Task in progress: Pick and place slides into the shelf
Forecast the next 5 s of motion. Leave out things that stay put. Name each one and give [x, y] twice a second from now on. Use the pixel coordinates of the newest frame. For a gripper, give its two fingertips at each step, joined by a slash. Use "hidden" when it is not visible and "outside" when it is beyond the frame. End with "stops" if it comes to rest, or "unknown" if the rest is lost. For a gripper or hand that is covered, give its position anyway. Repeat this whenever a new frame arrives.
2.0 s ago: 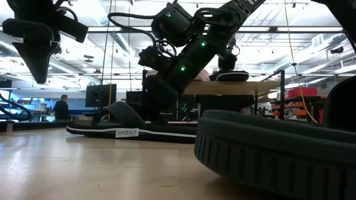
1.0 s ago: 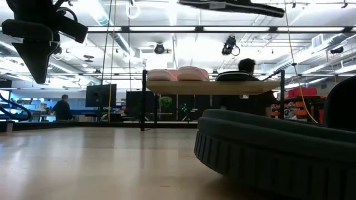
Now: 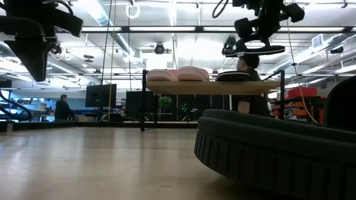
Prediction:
black slide with white stripe: [254, 48] [265, 51] [266, 58] [267, 62] [266, 63] [260, 64] [256, 66] [256, 65] [263, 69] stops
robot's left gripper: [42, 81]/[41, 82] [41, 80]/[39, 80] [42, 80]/[41, 80] [43, 80]/[41, 80] [44, 80]/[42, 80] [44, 80]/[42, 80] [44, 80]/[42, 80] [45, 80]/[43, 80] [45, 80]/[43, 80] [45, 80]/[43, 80] [50, 79]/[49, 79]
robot's right gripper: [262, 41]/[262, 41] [270, 45]/[271, 45] [264, 60]/[264, 60] [269, 49]/[269, 49] [266, 54]/[266, 54] [250, 66]/[251, 66] [246, 68]/[248, 67] [245, 58]/[252, 55] [248, 54]/[253, 52] [261, 54]/[263, 52] [282, 45]/[282, 44]

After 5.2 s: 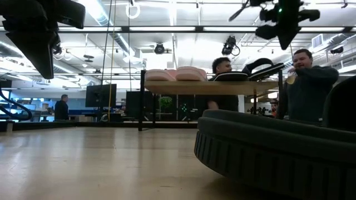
black slide with white stripe: [263, 69] [262, 70] [260, 70] [259, 71] [260, 71] [258, 71] [250, 73] stops
black slide with white stripe: [230, 76] [228, 76] [226, 76] [225, 76] [225, 76] [224, 76] [218, 77] stops
wooden shelf with black frame: [211, 94] [210, 94] [210, 94] [210, 94] [210, 94] [209, 95] [205, 95] stops
pink slide: [191, 74] [191, 74] [191, 74] [190, 74] [190, 74] [189, 74] [185, 75] stops
robot's left gripper: [51, 79]/[50, 79] [51, 79]/[50, 79] [51, 79]/[50, 79] [51, 79]/[50, 79] [51, 79]/[50, 79] [52, 79]/[51, 79] [52, 79]/[51, 79] [52, 79]/[51, 78] [50, 79]/[49, 79] [53, 78]/[52, 78] [110, 20]/[107, 18]
robot's right gripper: [283, 50]/[283, 50] [275, 69]/[275, 69] [260, 76]/[260, 76] [260, 68]/[260, 68] [258, 59]/[258, 59] [251, 75]/[251, 75] [241, 76]/[241, 76] [239, 78]/[239, 78] [239, 75]/[239, 75] [241, 35]/[241, 35] [278, 4]/[278, 4]

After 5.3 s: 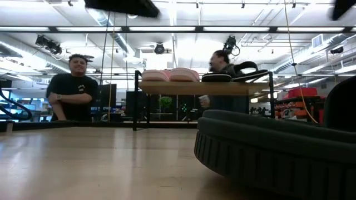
robot's left gripper: [158, 15]/[153, 14] [260, 5]/[245, 2] [348, 26]/[355, 30] [324, 76]/[331, 83] [336, 87]/[346, 96] [344, 79]/outside [343, 83]/[352, 87] [355, 64]/outside [336, 78]/[343, 78] outside outside
robot's right gripper: [336, 19]/[336, 19] outside outside outside outside outside outside outside outside outside outside

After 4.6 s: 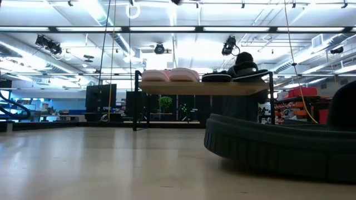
black slide with ribbed sole: [314, 143] [314, 143] [307, 143] [298, 144] [281, 144] [231, 137] [182, 131] [172, 130] [174, 129] [187, 128] [210, 126]
robot's right gripper: outside outside outside outside outside [237, 114]/[244, 118] [223, 36]/[224, 49] [211, 57]/[214, 66] [201, 82]/[206, 87] [217, 98]/[220, 92] [227, 104]/[227, 104]

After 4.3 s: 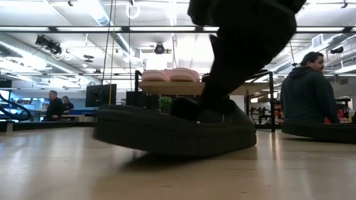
black slide with ribbed sole: [177, 128] [200, 127] [223, 126] [232, 120] [231, 112] [229, 103] [249, 108] [251, 123] stops
robot's right gripper: [206, 109]/[210, 106] [226, 100]/[227, 96] [239, 94]/[238, 91] [217, 92]/[212, 83] [202, 115]/[200, 107] [218, 99]/[218, 98] [244, 104]/[244, 104] [248, 108]/[249, 100] [246, 63]/[249, 66] [251, 105]/[251, 105] [244, 121]/[244, 121]

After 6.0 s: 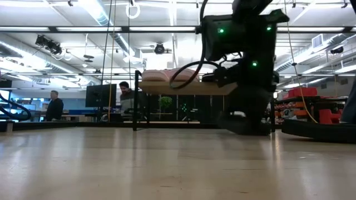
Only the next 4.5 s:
black slide with ribbed sole: [245, 122] [240, 122] [240, 122] [239, 122] [235, 122] [233, 122] stops
robot's left gripper: outside outside outside outside outside outside outside [228, 65]/[225, 65] stops
robot's right gripper: [256, 125]/[256, 125] [244, 112]/[244, 112] [253, 104]/[253, 104] [253, 126]/[253, 126] [242, 126]/[242, 126] [236, 84]/[236, 84] outside outside outside outside

